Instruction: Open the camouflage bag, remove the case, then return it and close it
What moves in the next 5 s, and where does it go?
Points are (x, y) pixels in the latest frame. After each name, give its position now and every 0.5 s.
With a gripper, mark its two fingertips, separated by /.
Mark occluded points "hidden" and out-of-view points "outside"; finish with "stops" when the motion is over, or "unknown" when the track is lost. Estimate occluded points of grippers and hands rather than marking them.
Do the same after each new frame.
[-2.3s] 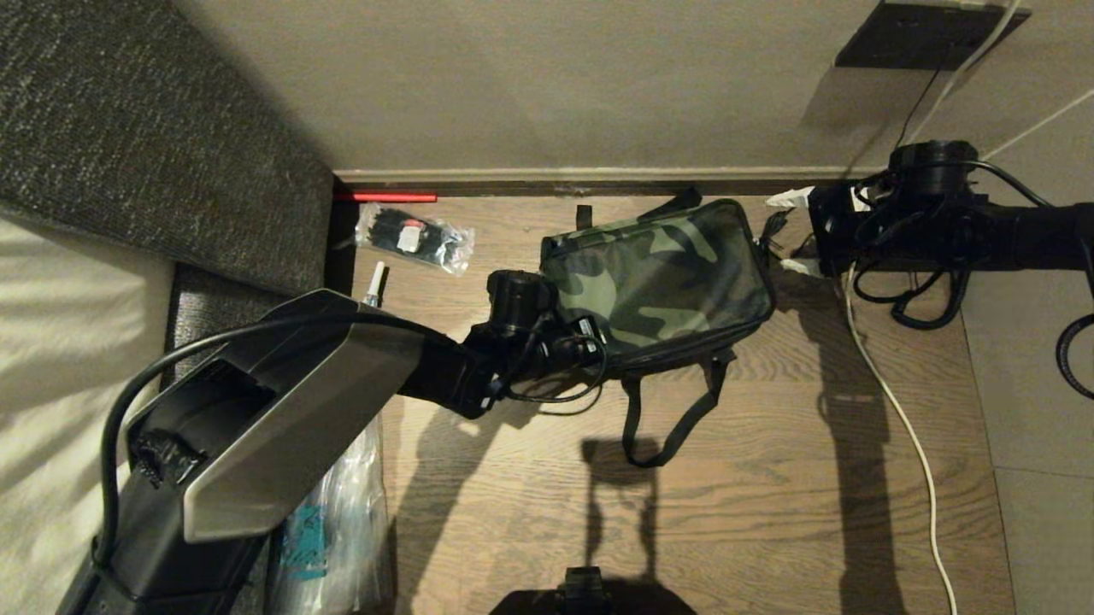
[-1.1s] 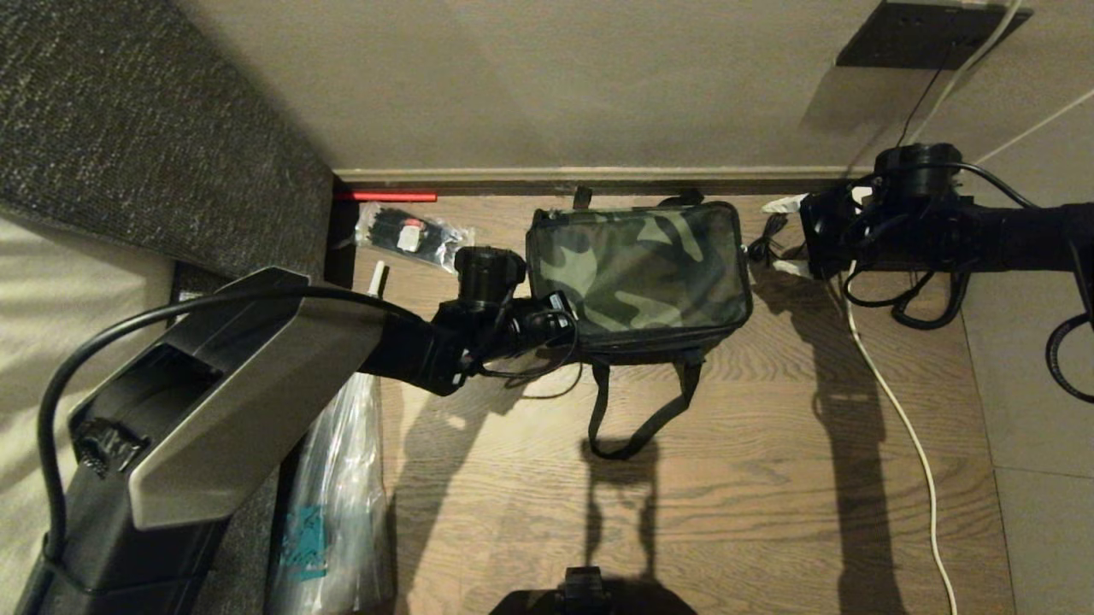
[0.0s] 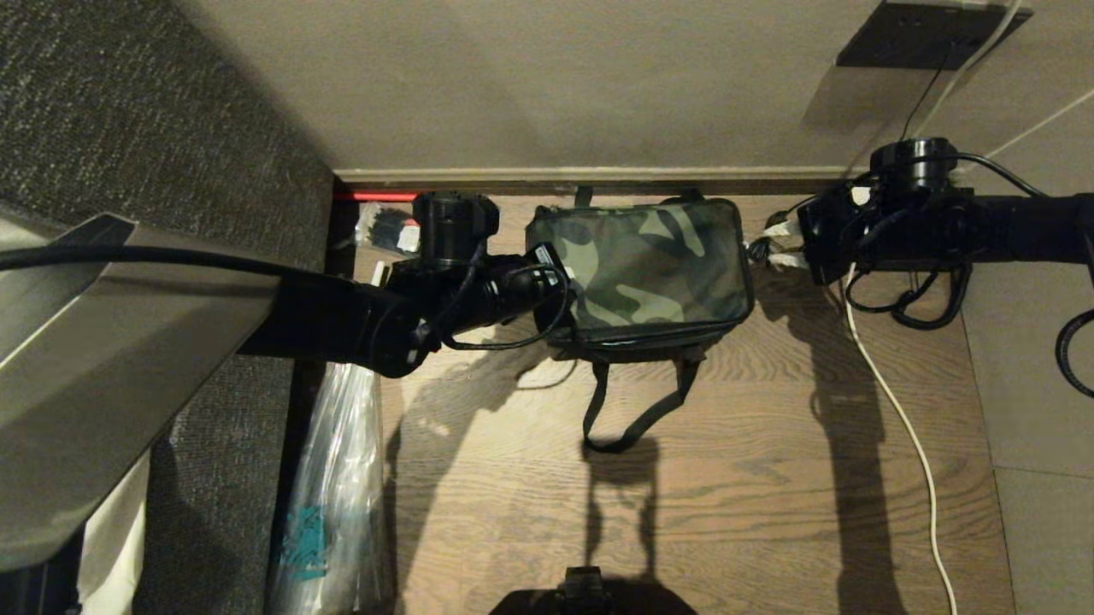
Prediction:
robot's left gripper: (574, 274)/(576, 272) (570, 267)/(572, 265) (561, 263)/(563, 262) (559, 262)/(561, 260) (559, 262)/(561, 260) (559, 261)/(561, 259) (559, 259)/(561, 257) (559, 260)/(561, 258) (558, 259)/(560, 258) (559, 259)/(561, 258) (566, 247)/(568, 245)
robot's right gripper: (770, 226)/(775, 247) (759, 208)/(769, 256) (751, 202)/(760, 261) (752, 216)/(758, 257) (751, 240)/(751, 241) (748, 237)/(751, 258) (750, 220)/(756, 268) (749, 212)/(750, 270) (735, 211)/(737, 271) (733, 233)/(734, 249) (737, 231)/(737, 234)

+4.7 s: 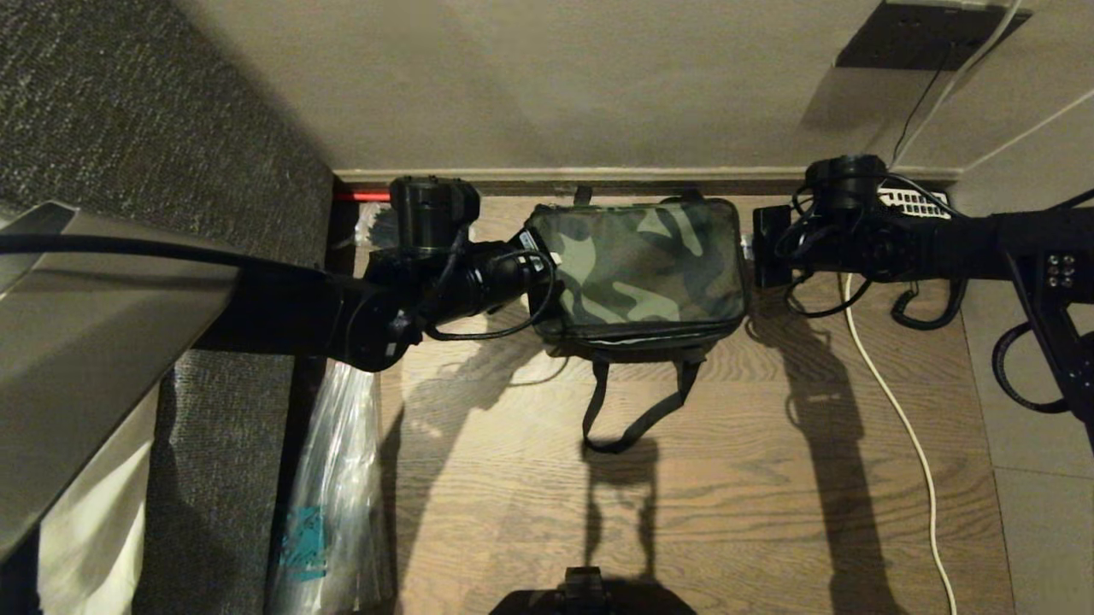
robot's left gripper: (561, 258)/(563, 256) (569, 241)/(572, 240) (583, 248)/(585, 247) (600, 275)/(601, 273) (599, 289)/(601, 288) (598, 297)/(600, 296) stops
robot's right gripper: (734, 237)/(734, 240) (738, 227)/(738, 230) (743, 219)/(743, 222) (744, 215)/(744, 218) (744, 213)/(744, 216) (747, 204)/(747, 208) (748, 197)/(748, 200) (751, 189)/(751, 192) (755, 183)/(755, 186) (755, 181)/(755, 184) (751, 184)/(756, 221)

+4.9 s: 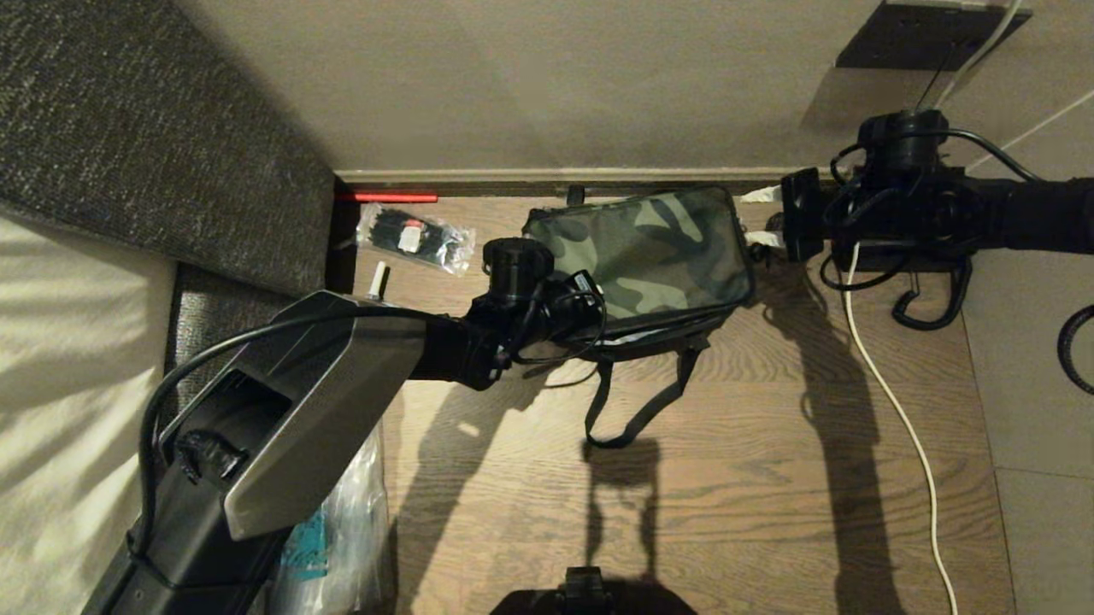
robot's left gripper: (597, 300)/(599, 299) (592, 288)/(594, 286) (593, 245)/(595, 243) (569, 249)/(571, 247) (532, 263)/(534, 262) (540, 279)/(542, 278) (538, 278)/(540, 277) (519, 257)/(521, 255) (496, 263)/(498, 261) (536, 278)/(538, 277) (543, 291)/(545, 289)
robot's right gripper: (751, 186)/(755, 219) (750, 188)/(764, 241) (758, 204)/(773, 240) (771, 222)/(772, 224) (766, 221)/(766, 222) (748, 237)/(749, 239) (727, 243)/(728, 244) stops

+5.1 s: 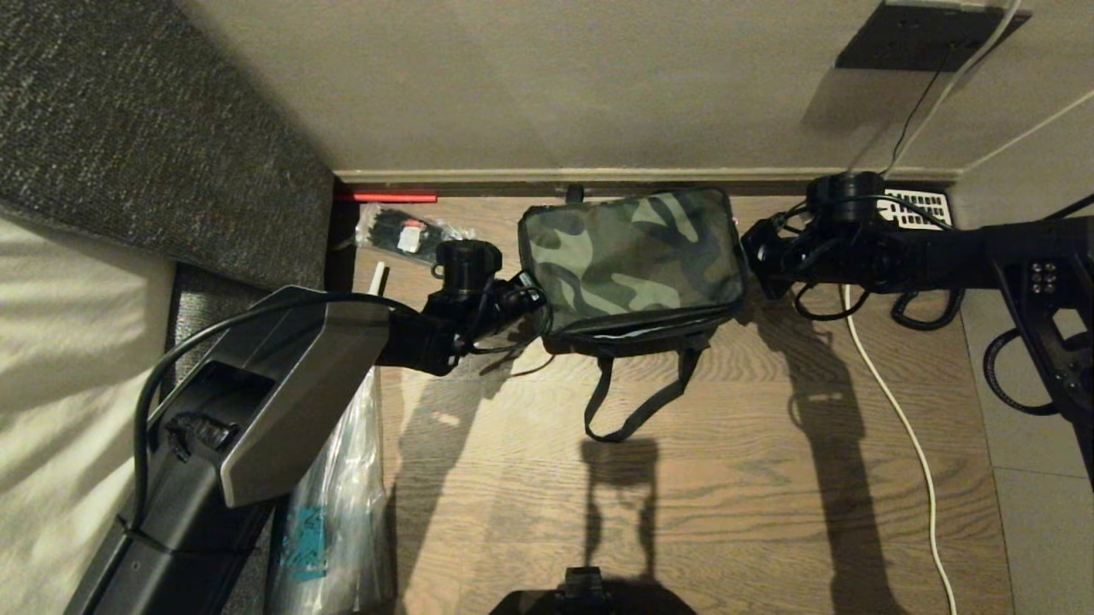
robot's left gripper: (544, 291)/(545, 290) (552, 293)/(554, 292) (553, 296)/(555, 295) (552, 288)/(554, 287) (557, 276)/(559, 275) (552, 285)/(554, 283) (532, 267)/(534, 265) (501, 235)/(503, 233) (509, 230)/(511, 229) (525, 264)/(526, 262) (531, 276)/(533, 274)
robot's right gripper: (725, 251)/(726, 252) (723, 255)/(724, 257) (717, 261)/(717, 263) (710, 261)/(711, 262) (707, 252)/(707, 254) (728, 250)/(729, 251) (767, 233)/(768, 235) (765, 203)/(766, 204) (752, 211)/(752, 213) (726, 220)/(726, 221) (710, 236)/(711, 238)

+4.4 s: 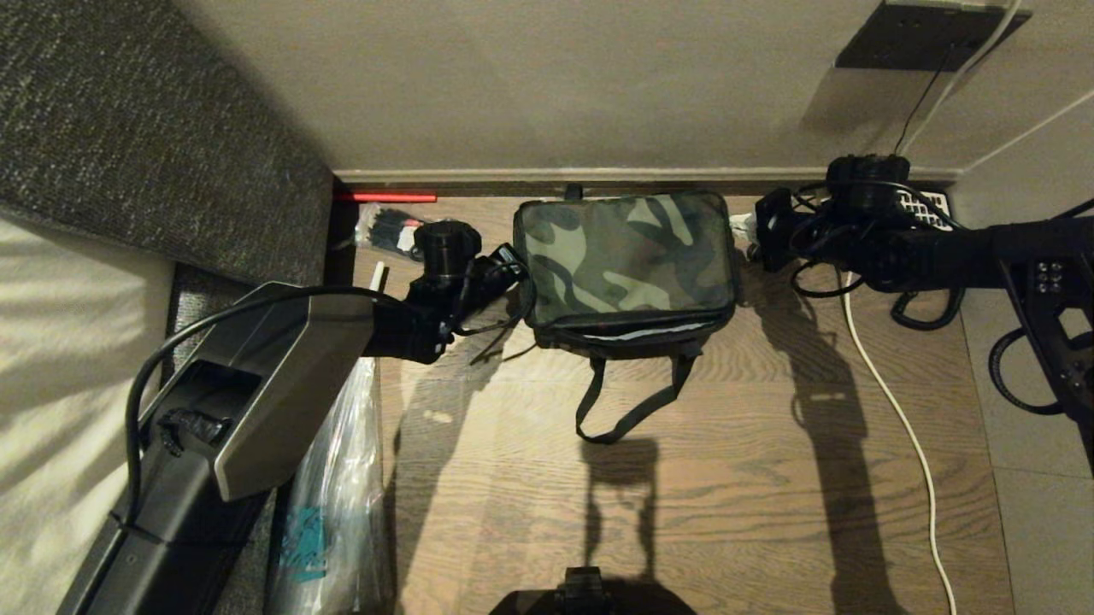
camouflage bag: (626, 273) (624, 278) (623, 283) (628, 286) (638, 286) (646, 287) stops
robot's left gripper: (523, 259)/(524, 257) (530, 274)/(531, 273) (535, 282)/(536, 281) (539, 291)/(541, 289) (570, 302)/(572, 301) (532, 303)/(534, 302) (518, 292)/(520, 291) (519, 279)/(521, 277) (470, 293)/(472, 291) (265, 401)/(267, 398) (88, 608)/(90, 607)
robot's right gripper: (731, 215)/(731, 216) (712, 233)/(712, 234) (706, 258)/(707, 259) (703, 262)/(703, 264) (709, 271)/(710, 272) (735, 268)/(736, 269) (792, 251)/(793, 252) (803, 236)/(804, 237) (808, 225)/(810, 227) (828, 202)/(829, 204) (858, 187)/(859, 189)

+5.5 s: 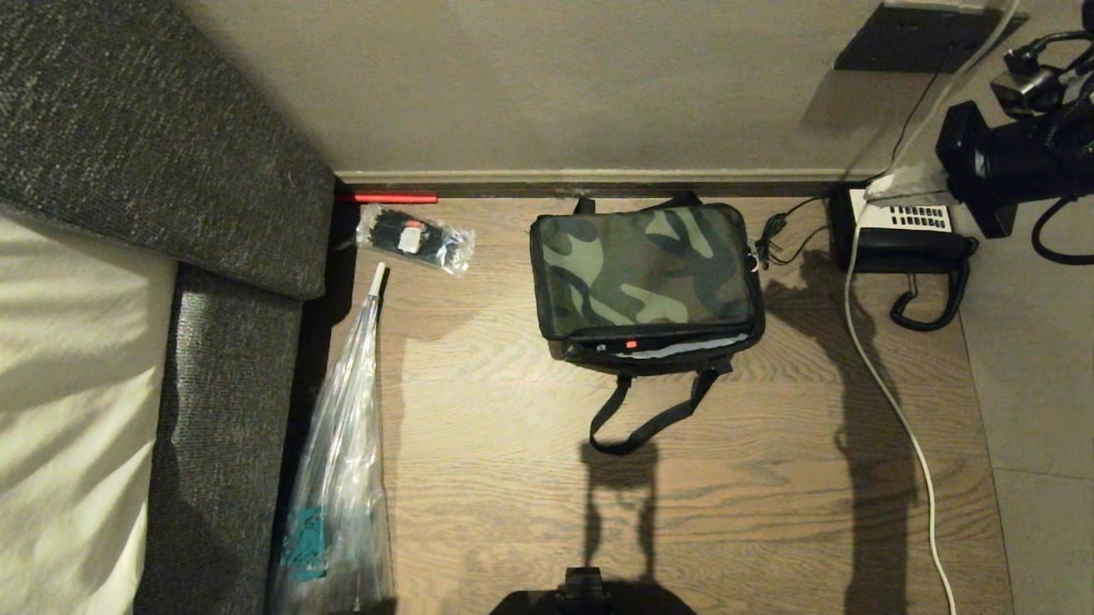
camouflage bag: (648, 287) (648, 287) (648, 287) (648, 287) (648, 287) (648, 291) (649, 308) (651, 326) (651, 337) stops
robot's right gripper: (875, 185)/(876, 187) (868, 211)/(869, 212) (862, 211)/(863, 212) (856, 195)/(857, 196) (864, 190)/(865, 191) (861, 189)/(862, 191) (861, 189)/(862, 190) (858, 186)/(859, 187) (858, 195)/(859, 196) (870, 315)/(872, 316) (823, 352)/(844, 356)

